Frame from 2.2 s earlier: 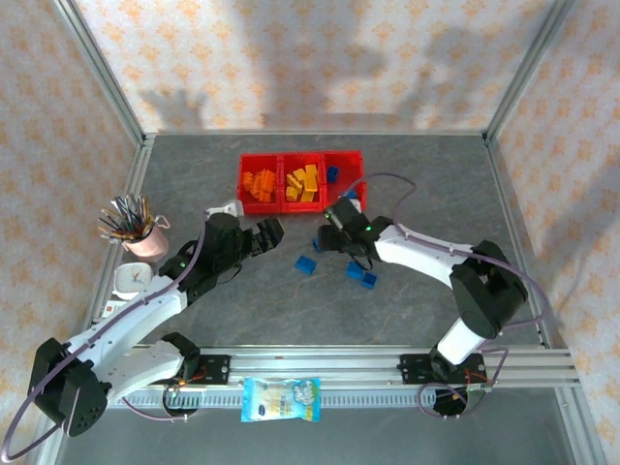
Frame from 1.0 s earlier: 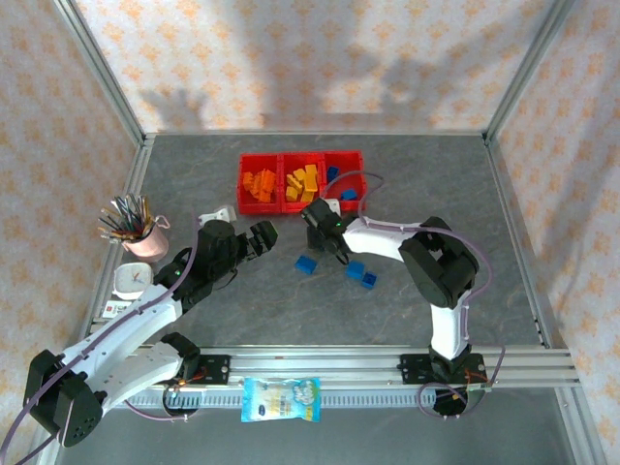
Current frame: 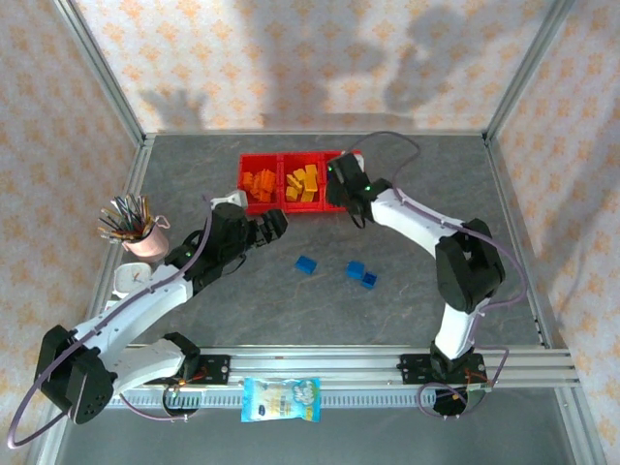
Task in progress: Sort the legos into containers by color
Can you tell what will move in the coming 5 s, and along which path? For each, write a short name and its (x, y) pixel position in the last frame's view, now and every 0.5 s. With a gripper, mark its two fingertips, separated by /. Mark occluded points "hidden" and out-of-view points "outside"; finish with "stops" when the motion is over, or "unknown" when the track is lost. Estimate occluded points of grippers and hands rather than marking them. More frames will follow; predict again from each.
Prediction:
robot's left gripper: (252, 228)/(281, 216) (252, 215)/(280, 203) (253, 213)/(282, 201) (240, 219)/(269, 207) (232, 241)/(259, 228) (231, 245)/(257, 231) (232, 246)/(259, 232) (232, 246)/(260, 232) (241, 229)/(269, 216) (251, 215)/(280, 203) (250, 213)/(278, 201)
robot's right gripper: (334, 191)/(347, 193) (337, 162)/(351, 164) (333, 160)/(354, 162) (323, 199)/(349, 199) (297, 263)/(322, 255) (300, 267)/(322, 258) (302, 260)/(316, 254) (307, 253)/(315, 251) (336, 194)/(344, 194) (338, 164)/(352, 166) (344, 175)/(364, 177)

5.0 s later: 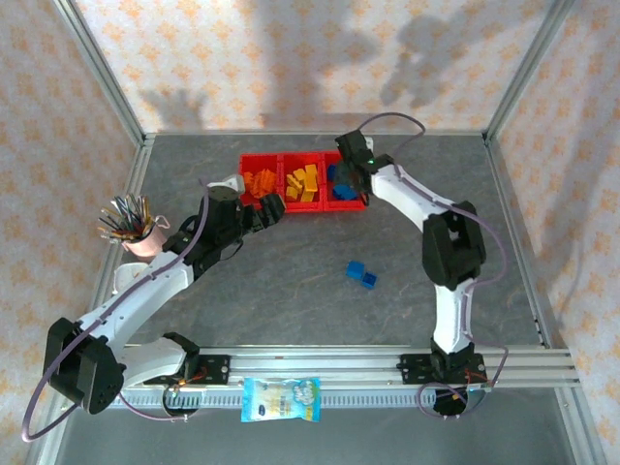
blue lego brick: (355, 270) (355, 270) (354, 271) (351, 276) (345, 286) (343, 285) hidden hidden (351, 170) stops
robot's left gripper: (250, 213)/(278, 202) (249, 226)/(277, 214) (250, 241)/(276, 228) (249, 242)/(275, 228) (248, 242)/(275, 229) (249, 242)/(276, 229) (252, 230)/(281, 219) (254, 218)/(283, 206) (256, 216)/(284, 205) (256, 238)/(283, 226) (253, 239)/(280, 227)
robot's right gripper: (344, 174)/(364, 176) (346, 217)/(370, 219) (339, 248)/(363, 248) (327, 267)/(351, 264) (331, 282)/(350, 279) (337, 278)/(346, 277) (341, 205)/(351, 206) (337, 166)/(351, 167) (352, 191)/(375, 194) (351, 265)/(376, 265) (347, 283)/(360, 282)

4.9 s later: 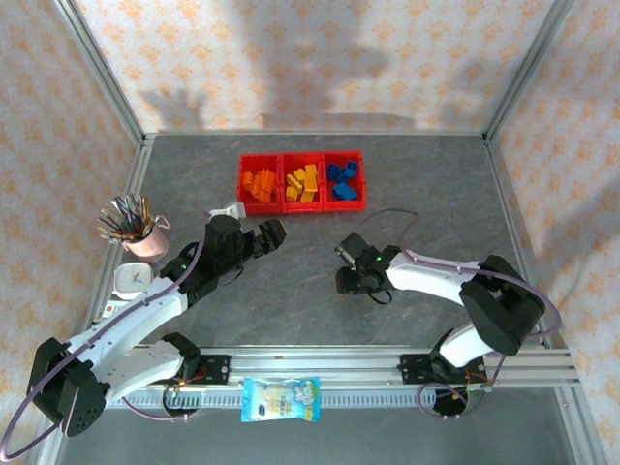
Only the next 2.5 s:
robot's left gripper: (254, 239)/(281, 227) (254, 235)/(282, 224) (251, 218)/(279, 205) (183, 204)/(215, 187) (163, 236)/(196, 224) (172, 219)/(206, 210)
robot's right gripper: (344, 284)/(361, 283) (339, 240)/(347, 240) (335, 172)/(354, 174) (398, 174)/(433, 186) (427, 213)/(458, 225) (421, 212)/(453, 220)

